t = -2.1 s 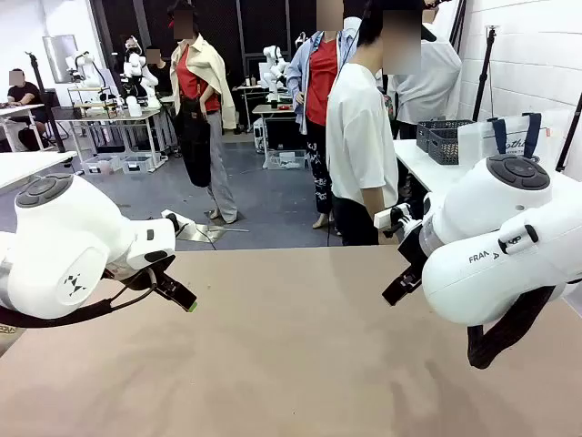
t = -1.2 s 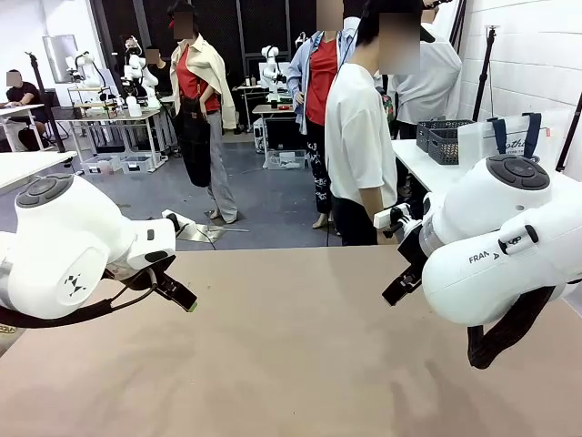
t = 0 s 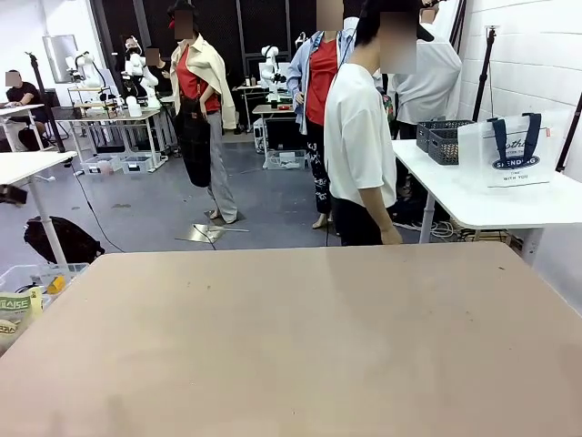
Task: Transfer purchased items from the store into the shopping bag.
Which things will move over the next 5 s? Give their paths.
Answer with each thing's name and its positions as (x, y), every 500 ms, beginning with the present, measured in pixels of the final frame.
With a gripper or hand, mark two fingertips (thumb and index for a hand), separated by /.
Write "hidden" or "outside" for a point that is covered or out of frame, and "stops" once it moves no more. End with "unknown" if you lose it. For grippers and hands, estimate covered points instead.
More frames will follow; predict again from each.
white translucent shopping bag with navy handles: (511, 149) (511, 149) (511, 149) (509, 149) (478, 140) (446, 151) (394, 174) (335, 194) (303, 203) (298, 229) (293, 256)
hand on the left: (402, 245)/(398, 255) (418, 207)/(411, 217) (461, 168)/(468, 174) (463, 163)/(470, 170) (430, 157)/(437, 162) (396, 157)/(402, 164) (355, 163)/(354, 176) (303, 169)/(300, 183) (283, 171)/(279, 183) outside outside
hand on the right: outside outside outside outside outside (384, 215)/(387, 220) outside (376, 230)/(380, 237) (380, 247)/(386, 255) stops
robot's left gripper: (21, 201)/outside (22, 214)/outside (11, 215)/outside stops

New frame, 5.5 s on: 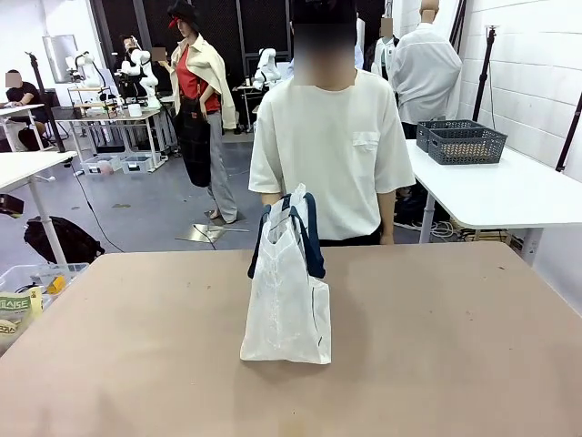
hand on the right: (382, 249)/(387, 258) (375, 249)/(380, 259) (371, 249)/(377, 258) (369, 245)/(374, 253) (369, 235)/(373, 243) (368, 229)/(372, 237) outside outside outside outside outside
robot's left gripper: (12, 215)/outside (67, 198)/(23, 192) (183, 163)/(151, 153) (219, 161)/(192, 148) (250, 172)/(225, 155) (251, 175)/(226, 159) (285, 177)/(259, 161) (294, 189)/(271, 172) (299, 201)/(276, 184) (297, 208)/(274, 192) (295, 215)/(273, 199)
robot's right gripper: outside outside/(580, 158) (494, 126)/(453, 121) (546, 137)/(509, 132) (507, 146)/(470, 146) (502, 147)/(465, 145) (392, 189)/(349, 186) (352, 205)/(305, 203) (331, 226)/(283, 225) (329, 233)/(281, 234) (325, 233)/(276, 233)

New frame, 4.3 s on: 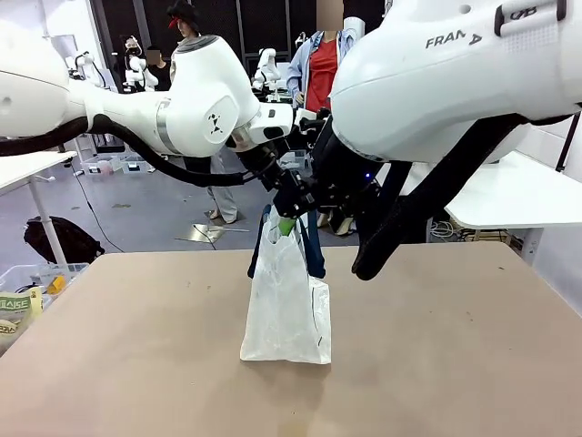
white translucent shopping bag with navy handles: (287, 282) (287, 282) (287, 282) (287, 282) (287, 282) (286, 282) (286, 282) (285, 280) (280, 275) (272, 272) (265, 268)
dark gray plastic basket: (467, 146) (467, 146) (460, 148) (454, 150) (450, 151) hidden hidden hidden hidden hidden hidden
robot's left gripper: (298, 206)/(275, 189) (295, 214)/(273, 197) (295, 217)/(273, 200) (295, 218)/(273, 201) (291, 221)/(269, 204) (290, 221)/(270, 205) (285, 221)/(275, 213) (279, 219)/(278, 218) (261, 213)/(260, 213) (227, 208)/(226, 207) (197, 213)/(196, 213)
robot's right gripper: (330, 229)/(282, 230) (327, 234)/(279, 235) (318, 226)/(269, 224) (318, 232)/(269, 231) (323, 234)/(275, 233) (322, 242)/(276, 243) (308, 247)/(287, 248) (302, 247)/(301, 247) (310, 241)/(309, 241) (310, 239)/(309, 239) (296, 240)/(295, 240)

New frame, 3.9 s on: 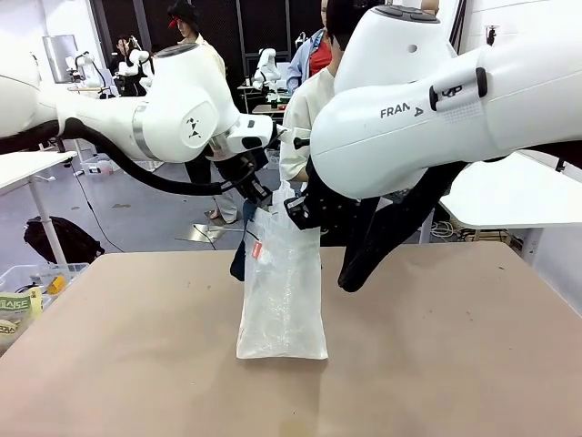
white translucent shopping bag with navy handles: (281, 276) (274, 272) (267, 269) (260, 265) (252, 262) (245, 258) stops
hand on the right: outside outside outside outside outside (435, 230)/(444, 239) (435, 230)/(444, 239) (434, 230)/(443, 239) (432, 229)/(441, 237) (428, 226)/(435, 232) (420, 243)/(428, 248)
robot's left gripper: (266, 215)/(265, 214) (233, 208)/(232, 207) (203, 212)/(203, 211) (178, 209)/(177, 209) (178, 209)/(177, 208) (178, 209)/(177, 208) (187, 211)/(186, 211) stops
robot's right gripper: (308, 242)/(308, 242) (311, 240)/(310, 240) (299, 239)/(298, 239) (288, 241)/(287, 241) (294, 248)/(294, 248) (294, 244)/(293, 244) (289, 241)/(288, 241) stops

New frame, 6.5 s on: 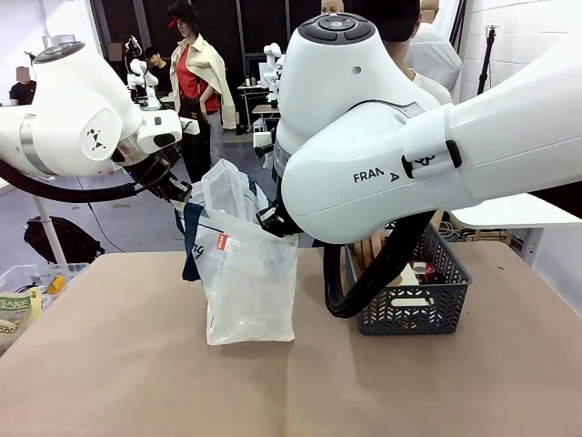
brown cardboard box: (388, 278) (382, 261) (376, 243) (354, 209) (309, 149) (273, 126) (258, 145) (255, 164) (255, 195) hidden hidden
hand on the left: (384, 245)/(376, 258) outside outside outside outside (261, 75)/(252, 87) (262, 91)/(247, 108) (259, 116)/(241, 135) (260, 156)/(245, 172) (309, 190)/(299, 196) (396, 255)/(401, 258)

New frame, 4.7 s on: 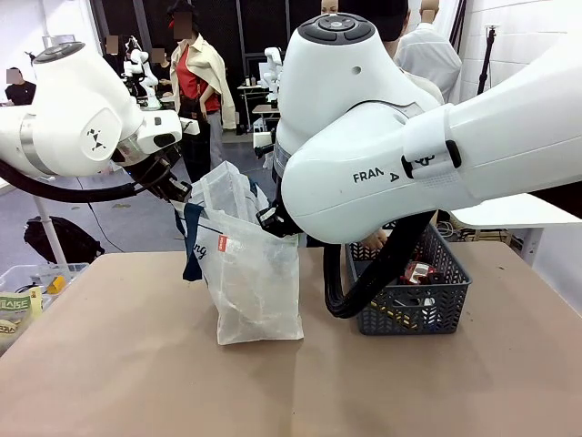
red and silver tape measure: (419, 273) (419, 273) (415, 265) (402, 249) hidden hidden (244, 159) (244, 211) hidden hidden hidden
yellow-handled screwdriver: hidden hidden (424, 264) (416, 262) hidden hidden (240, 186) hidden hidden hidden hidden
hand on the left: (387, 239)/(381, 249) (401, 265)/(414, 265) (401, 274)/(422, 260) (392, 257)/(414, 250) outside (258, 153)/(246, 147) (256, 169)/(234, 175) (256, 218)/(246, 226) outside outside (406, 282)/(390, 288)

